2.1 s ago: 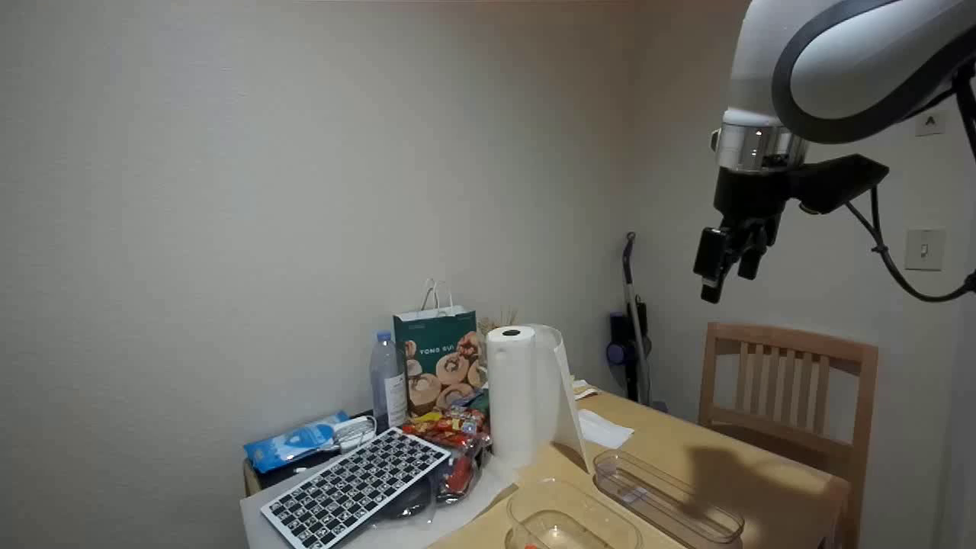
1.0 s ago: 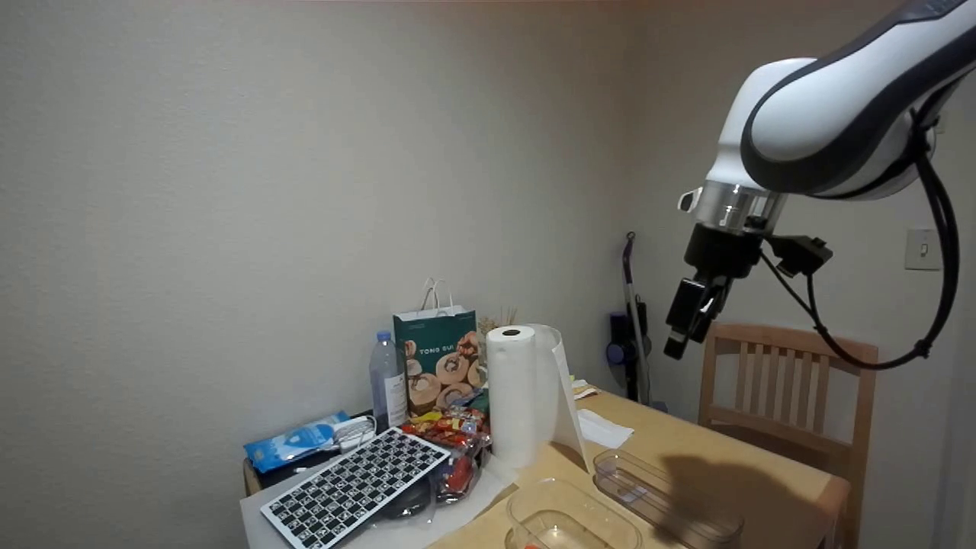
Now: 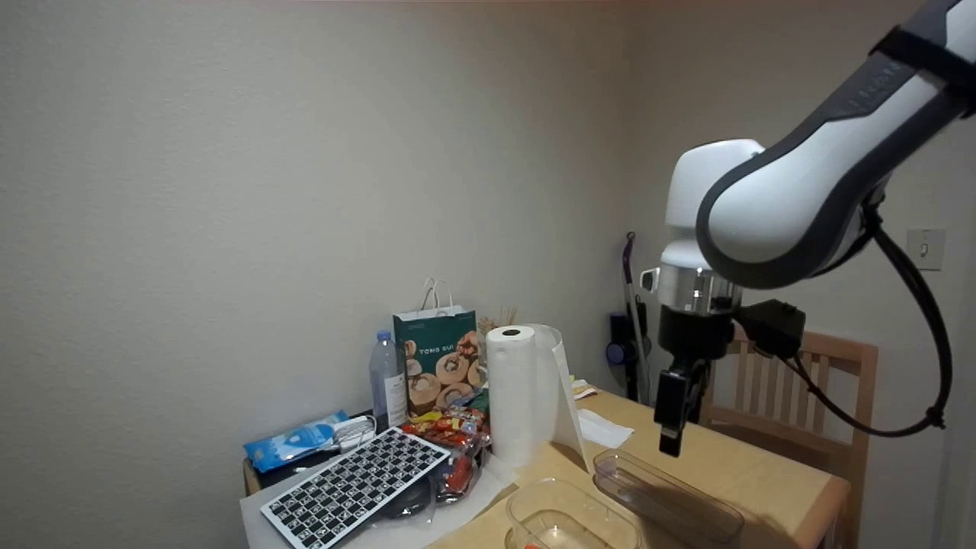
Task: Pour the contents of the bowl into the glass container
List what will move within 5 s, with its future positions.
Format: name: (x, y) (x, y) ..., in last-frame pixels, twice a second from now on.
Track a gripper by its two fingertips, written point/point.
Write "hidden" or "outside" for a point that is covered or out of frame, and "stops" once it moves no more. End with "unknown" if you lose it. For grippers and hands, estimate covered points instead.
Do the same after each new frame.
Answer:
clear plastic bowl: (572, 532) (572, 532) (572, 532) (572, 532) (572, 532) (571, 533) (570, 535) (574, 543) (579, 547) (589, 537) (605, 521)
red wrapped candies: (534, 547) (534, 547) (534, 547) (534, 547) (534, 547) (534, 547) hidden hidden hidden hidden (587, 540)
gripper: (691, 421)/(671, 450) (683, 455)/(670, 495) (692, 462)/(675, 509) (683, 474)/(664, 521) (672, 477)/(633, 515) (663, 498)/(621, 535) (667, 520)/outside (662, 547)/outside outside (658, 542)/(650, 546) (662, 435)/(654, 438)

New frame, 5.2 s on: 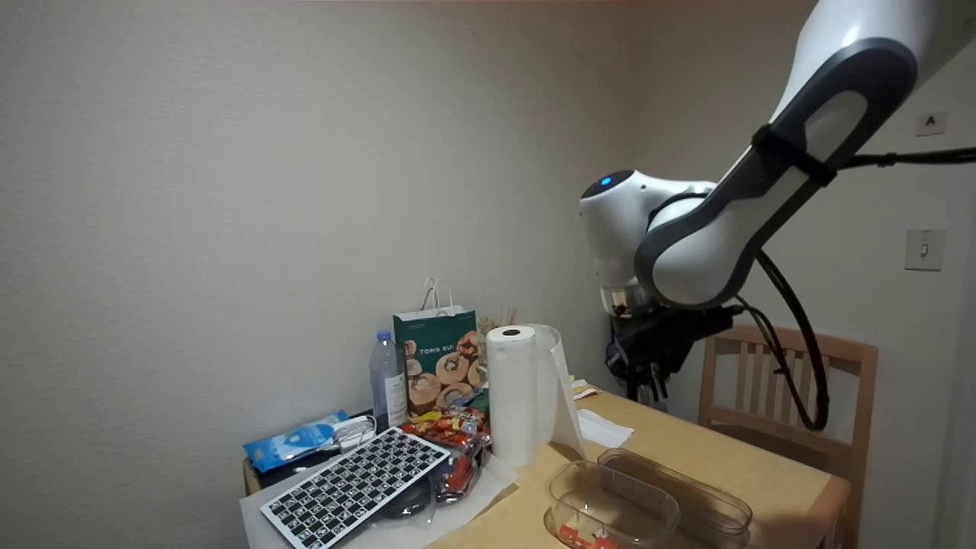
gripper: (663, 394)/(656, 396) (667, 367)/(649, 374) (675, 412)/(630, 428) (686, 473)/(635, 495) (653, 460)/(608, 480) (643, 460)/(600, 480) (620, 493)/(582, 512) (614, 490)/(579, 508) (598, 488)/(559, 505) (593, 499)/(555, 515) (596, 512)/(578, 519)

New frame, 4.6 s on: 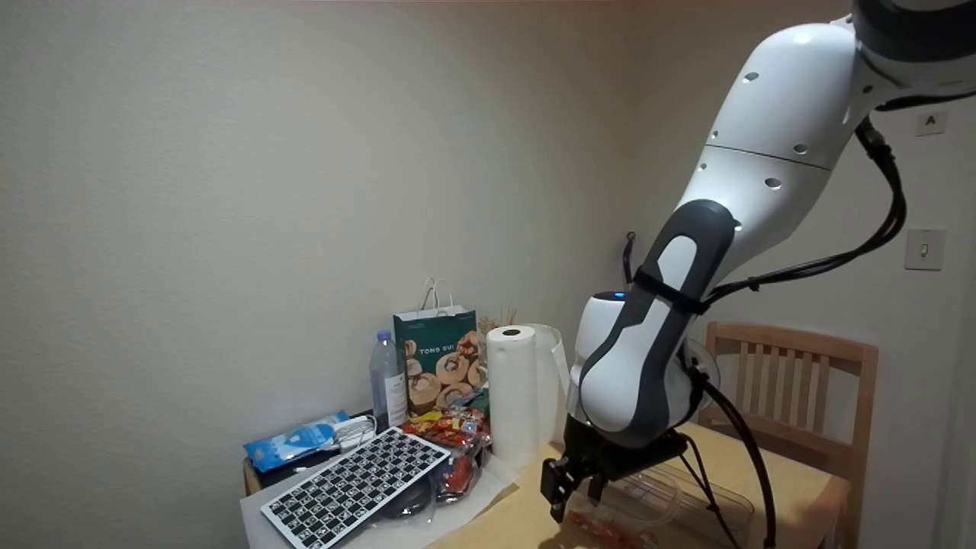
clear plastic bowl: (616, 505) (616, 505) (624, 505) (588, 458) (587, 449) (602, 435) (623, 415) (597, 421) stops
red wrapped candies: (604, 531) (604, 531) (604, 522) (567, 471) (578, 463) (602, 450) (627, 430) (599, 428) (586, 428) (589, 441) (590, 441)
gripper: (592, 503)/(558, 518) (597, 513)/(583, 518) (587, 491)/(584, 492) (553, 442)/(550, 442) (554, 424)/(551, 424) (560, 418)/(557, 418) (611, 399)/(609, 399) (582, 392)/(579, 391) (563, 384)/(561, 383) (566, 390)/(565, 389) (572, 399)/(570, 397)

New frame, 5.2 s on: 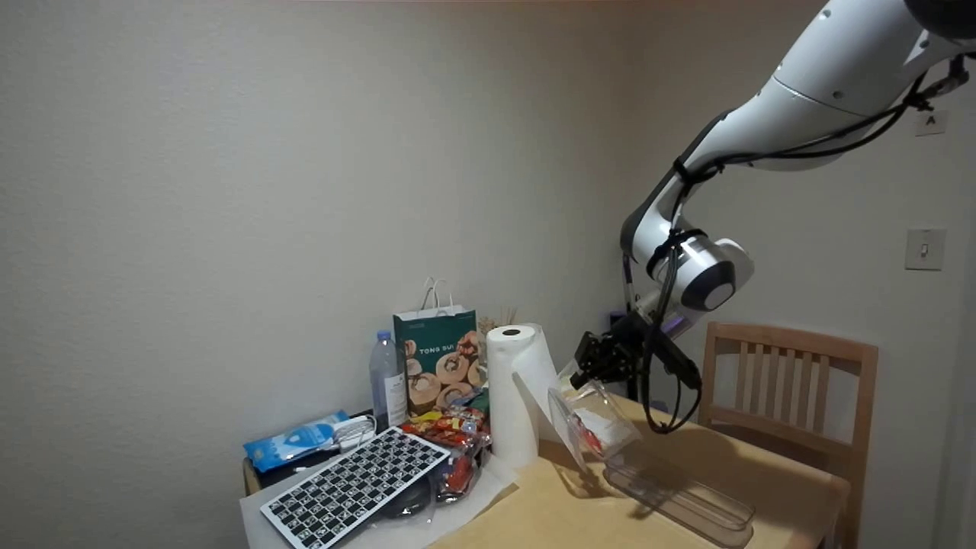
clear plastic bowl: (592, 421) (599, 355) (606, 339) (611, 325) (614, 311) (605, 337) (585, 346) (562, 343) (538, 340) (535, 331) (572, 311)
red wrapped candies: (589, 438) (591, 368) (602, 351) (608, 335) (612, 318) (604, 353) (584, 366) (558, 365) (532, 363) (527, 354) (561, 336)
gripper: (574, 386)/(572, 385) (576, 323)/(573, 321) (582, 307)/(579, 305) (582, 282)/(579, 281) (580, 280)/(577, 280) (573, 316)/(571, 315) (569, 286)/(566, 285) (554, 288)/(552, 286) (533, 308)/(532, 305) (529, 297)/(528, 294) (579, 275)/(579, 272)

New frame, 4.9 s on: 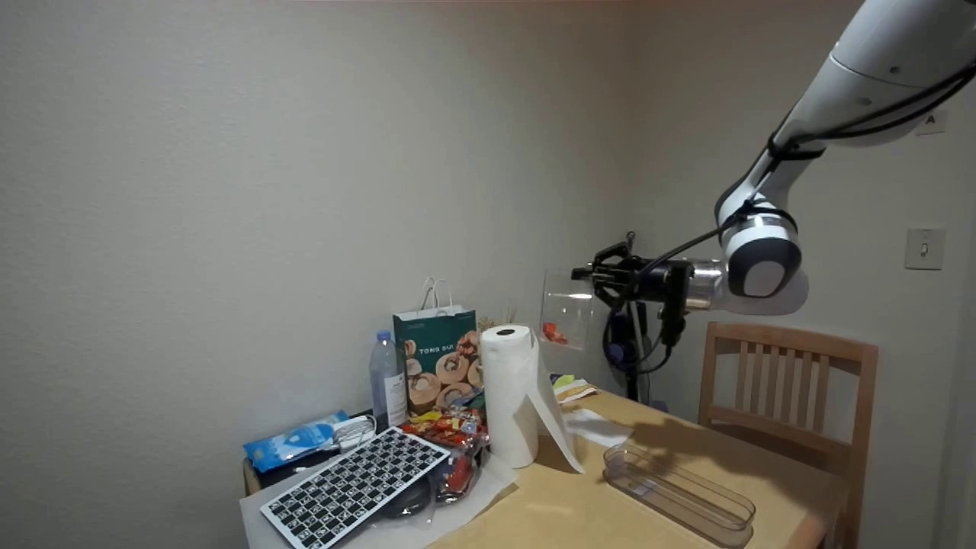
clear plastic bowl: (567, 310) (603, 322) (610, 329) (601, 338) (578, 354) (565, 364) (563, 365) (576, 399) (599, 455) (617, 502) (614, 524)
red wrapped candies: (555, 334) (599, 348) (638, 447) (660, 495) stops
gripper: (571, 277)/(571, 274) (609, 283)/(610, 280) (618, 294)/(619, 291) (618, 295)/(618, 291) (586, 322)/(585, 319) (541, 316)/(539, 313) (547, 323)/(546, 320) (550, 375)/(548, 372) (569, 433)/(566, 431) (573, 469)/(569, 468) (584, 533)/(580, 534)

